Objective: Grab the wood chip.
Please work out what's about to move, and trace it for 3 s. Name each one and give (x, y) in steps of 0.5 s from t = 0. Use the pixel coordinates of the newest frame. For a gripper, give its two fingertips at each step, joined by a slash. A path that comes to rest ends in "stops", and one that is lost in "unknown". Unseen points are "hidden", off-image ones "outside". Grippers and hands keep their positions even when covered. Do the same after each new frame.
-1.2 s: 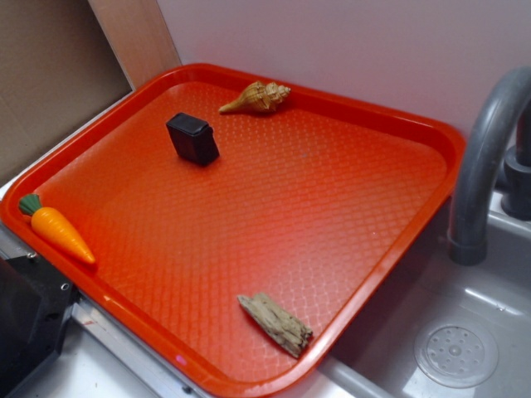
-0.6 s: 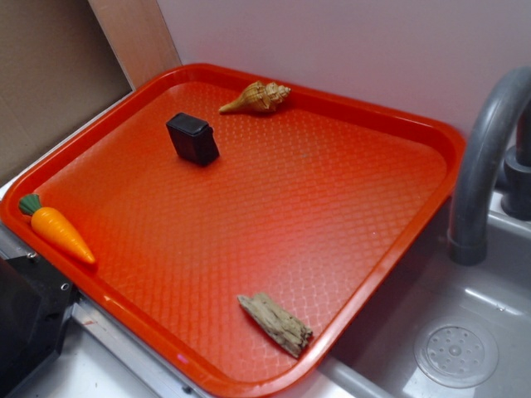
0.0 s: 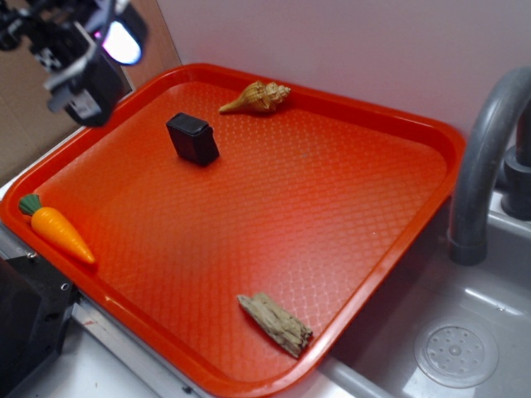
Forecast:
wood chip: (276, 323) (276, 323) (276, 323) (279, 323) (282, 322) (267, 305) (216, 260)
robot's right gripper: (148, 60)/(126, 103) (234, 164)/(173, 212) (276, 253)/(204, 289) (317, 295)/(251, 339) (311, 312)/(260, 348) (282, 307)/(246, 336) (207, 174)/(185, 210)

